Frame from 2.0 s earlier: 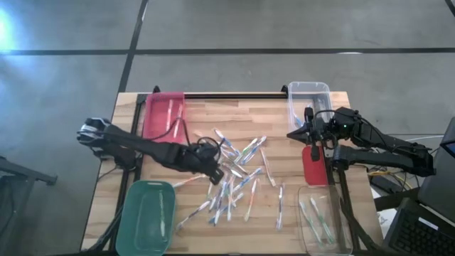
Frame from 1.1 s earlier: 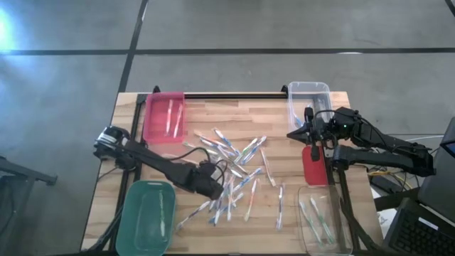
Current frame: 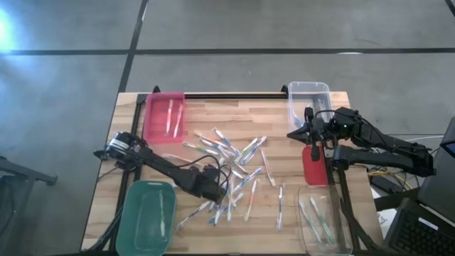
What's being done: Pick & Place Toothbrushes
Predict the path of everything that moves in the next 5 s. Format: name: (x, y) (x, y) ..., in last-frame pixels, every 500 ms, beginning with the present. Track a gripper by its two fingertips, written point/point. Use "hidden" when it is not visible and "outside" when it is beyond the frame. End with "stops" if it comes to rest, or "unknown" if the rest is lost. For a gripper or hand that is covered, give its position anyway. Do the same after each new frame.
green wrapped toothbrush: hidden hidden hidden (223, 173) (222, 172) (219, 173) (215, 174) (210, 175) (197, 187) (177, 198) (164, 205)
robot's left gripper: (211, 182)/(214, 184) (212, 182)/(214, 183) (213, 182)/(214, 183) (214, 180)/(215, 181) (208, 174)/(209, 175) (206, 170)/(207, 171) (205, 172)/(206, 173) (200, 182)/(201, 183) (187, 196)/(188, 198) (169, 214)/(170, 215) (158, 217)/(159, 218)

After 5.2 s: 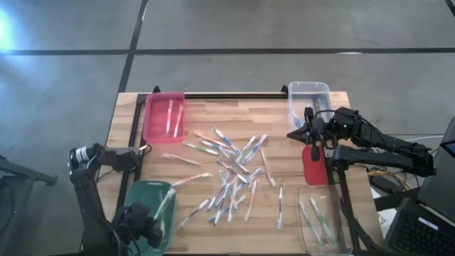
green wrapped toothbrush: (162, 206) (156, 208) (156, 207) (158, 210) (157, 210) (161, 217) (161, 217) (161, 217) hidden (161, 217) (161, 217)
robot's left gripper: (154, 219)/(156, 220) (147, 220)/(149, 221) (149, 218)/(151, 219) (151, 220)/(153, 221) (151, 220)/(154, 221) (149, 220)/(154, 222) (146, 224)/(151, 225) (152, 213)/(157, 215) (176, 180)/(181, 183) (187, 139)/(192, 144) (187, 121)/(191, 125)

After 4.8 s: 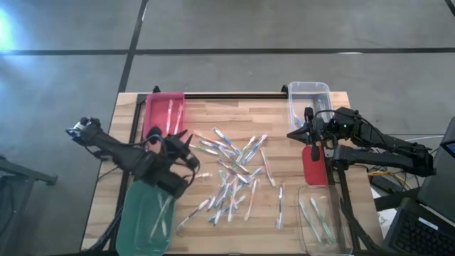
robot's left gripper: (187, 129)/(192, 133) (184, 109)/(189, 113) (199, 102)/(202, 106) (207, 106)/(209, 110) (217, 105)/(217, 110) (222, 112)/(221, 116) (223, 117)/(222, 121) (223, 128)/(221, 132) (221, 131)/(219, 135) stops
robot's right gripper: (286, 136)/(286, 136) (286, 135)/(286, 135) (280, 133)/(280, 133) (272, 134)/(272, 133) (271, 131)/(271, 130) (270, 131)/(270, 130) (268, 122)/(268, 122) (266, 119)/(266, 119) stops

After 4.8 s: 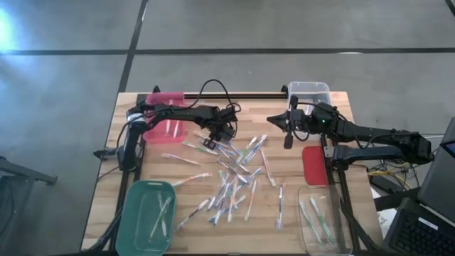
blue wrapped toothbrush: (227, 142) (229, 140) (232, 139) (234, 138) (234, 126) (233, 114) (232, 114) (233, 116) (233, 118) (234, 118) (242, 115)
robot's left gripper: (222, 132)/(220, 136) (223, 132)/(221, 136) (222, 133)/(221, 136) (222, 131)/(221, 133) (235, 122)/(235, 124) (234, 117)/(234, 118) (232, 123)/(232, 124) (233, 124)/(233, 126) (234, 124)/(234, 126) (234, 124)/(234, 127) (234, 126)/(234, 132)
robot's right gripper: (266, 119)/(266, 119) (267, 118)/(267, 118) (267, 118)/(267, 118) (267, 118)/(267, 118) (267, 118)/(267, 118) (265, 123)/(265, 123) (249, 128)/(249, 125) (235, 125)/(236, 117) (230, 124)/(230, 116) (230, 122)/(230, 121) (231, 127)/(231, 126)

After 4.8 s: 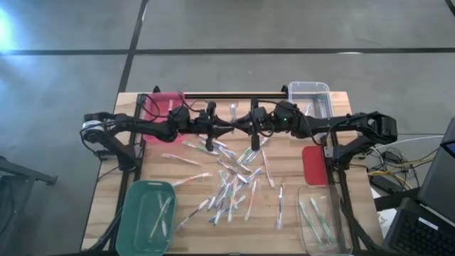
blue wrapped toothbrush: (234, 119) (253, 109) (273, 99) (292, 92) (304, 89) (308, 89) (310, 95) (311, 101) (311, 106) (309, 109) (311, 112)
robot's left gripper: (234, 125)/(234, 128) (235, 124)/(234, 135) (234, 124)/(233, 134) (234, 131)/(233, 139) stops
robot's right gripper: (230, 124)/(230, 124) (235, 126)/(235, 125) (263, 110)/(263, 109) (294, 103)/(294, 103) (302, 102)/(303, 102) (306, 100)/(307, 100) (307, 103)/(308, 103) (307, 104)/(308, 104) (309, 103)/(309, 103) (308, 110)/(309, 110) (309, 115)/(310, 115)

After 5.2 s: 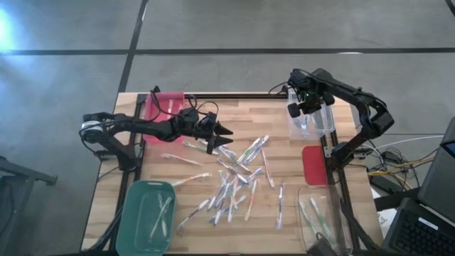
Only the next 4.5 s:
robot's left gripper: (233, 134)/(233, 141) (233, 134)/(233, 141) (233, 134)/(233, 141) (233, 134)/(233, 141) (233, 134)/(233, 141) (233, 134)/(233, 141) (233, 134)/(233, 141) (229, 148)/(227, 157) (230, 164)/(224, 173) (230, 159)/(226, 169)
robot's right gripper: (308, 114)/(310, 114) (306, 114)/(311, 112) (299, 103)/(306, 100) (286, 89)/(290, 88) (275, 91)/(276, 90) (268, 105)/(269, 105) (265, 124)/(266, 123) (266, 132)/(266, 132) (266, 129)/(266, 129) (260, 125)/(260, 125)

